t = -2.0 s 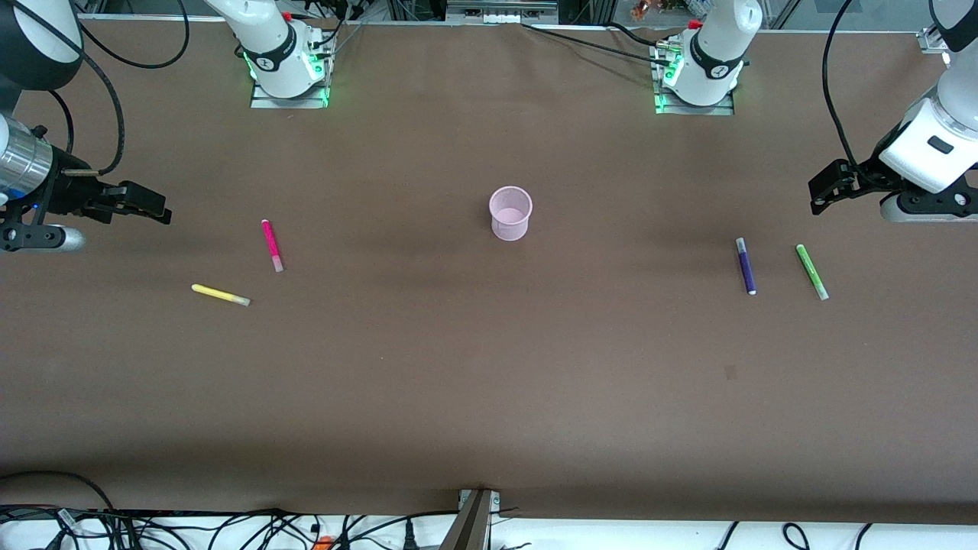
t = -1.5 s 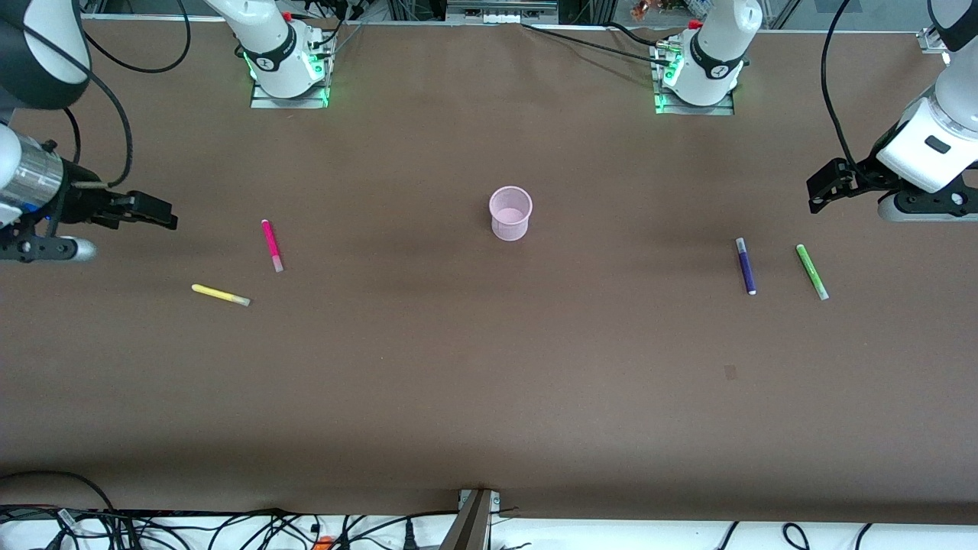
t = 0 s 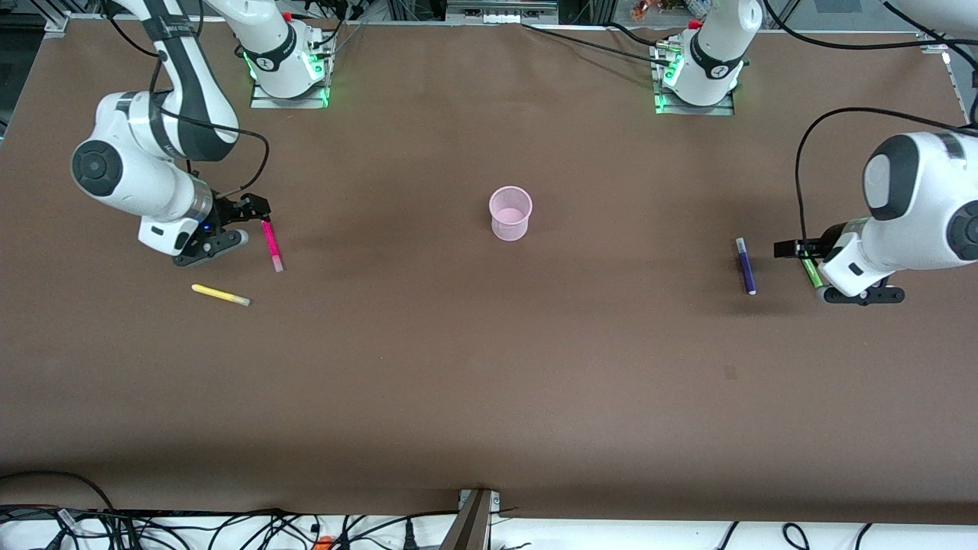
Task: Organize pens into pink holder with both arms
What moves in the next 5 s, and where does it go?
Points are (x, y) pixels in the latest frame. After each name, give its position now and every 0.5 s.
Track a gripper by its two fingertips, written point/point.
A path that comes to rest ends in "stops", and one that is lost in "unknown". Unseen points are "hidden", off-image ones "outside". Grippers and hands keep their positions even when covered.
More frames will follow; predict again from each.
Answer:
pink pen: (272, 246) (272, 246) (272, 246) (272, 246) (274, 246) (277, 246) (259, 264) (234, 273) (237, 275) (237, 275) (294, 249)
purple pen: (746, 266) (746, 266) (745, 266) (744, 266) (727, 255) (704, 240) (604, 223) (519, 211) (504, 195) (504, 202) (505, 206)
robot's left gripper: (776, 252)/(821, 252) (743, 272)/(785, 275) (730, 276)/(763, 280) (739, 281)/(746, 282) (734, 273)/(742, 274) (692, 252)/(699, 256) (592, 220)/(594, 228) (502, 206)/(500, 215) (488, 186)/(484, 194) (497, 178)/(485, 200) (509, 175)/(490, 214)
robot's right gripper: (226, 234)/(265, 219) (241, 226)/(275, 206) (253, 230)/(282, 214) (257, 229)/(277, 218) (259, 229)/(276, 220) (264, 228)/(270, 225) (246, 247)/(252, 243) (213, 256)/(220, 251) (208, 259)/(215, 253) (209, 259)/(215, 253) (230, 252)/(236, 246)

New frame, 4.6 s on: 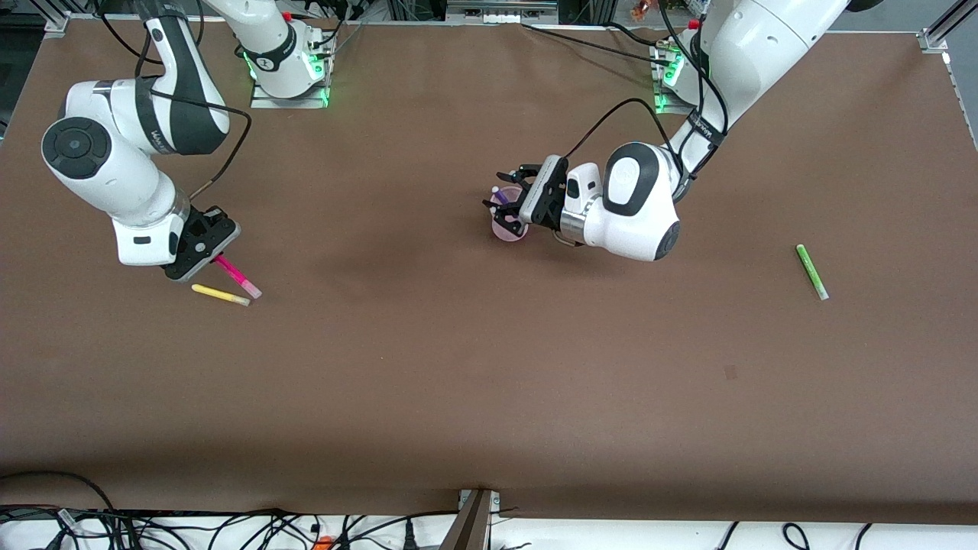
pink pen: (237, 275) (301, 246) (364, 217) (416, 194) (460, 178) (481, 191) (490, 199) (495, 200) (499, 205) (502, 211) (503, 212)
robot's left gripper: (498, 177)/(485, 202) (510, 175)/(492, 216) (576, 197)/(564, 242) (687, 232)/(687, 277) (746, 239)/(769, 280) (760, 229)/(799, 262) (807, 255)/(865, 277) (812, 226)/(874, 224) (840, 211)/(905, 212) stops
robot's right gripper: (208, 259)/(215, 253) (235, 251)/(241, 245) (317, 209)/(322, 202) (397, 180)/(400, 175) (431, 160)/(432, 155) (452, 175)/(453, 171) (461, 183)/(462, 179) (469, 183)/(470, 179) (470, 185)/(471, 181) (475, 188)/(478, 174) (420, 187)/(445, 162)

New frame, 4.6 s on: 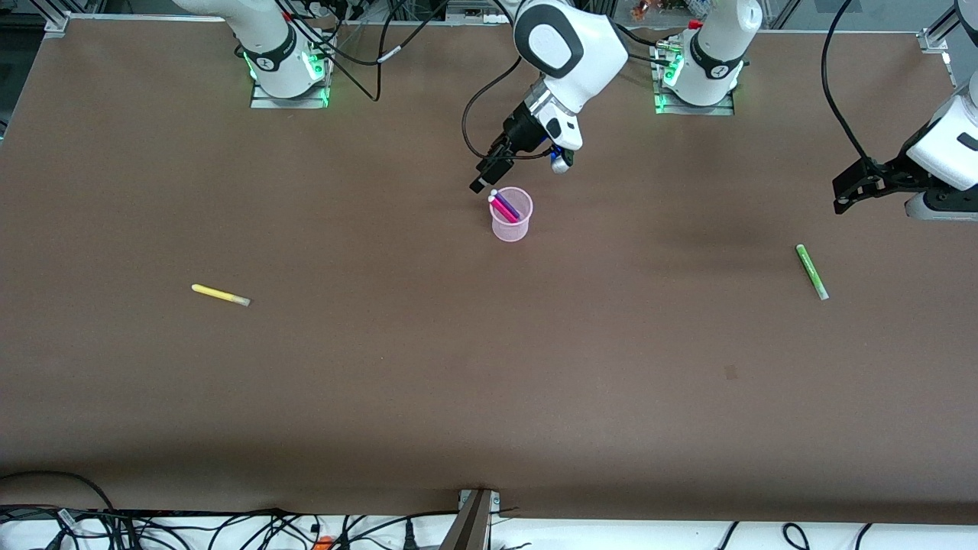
robot's right gripper: (472, 190)/(478, 173) (369, 190)/(403, 161) (133, 205)/(200, 180) (92, 237)/(150, 228) (120, 243)/(173, 242) (124, 239)/(174, 240) (141, 239)/(192, 242) stops

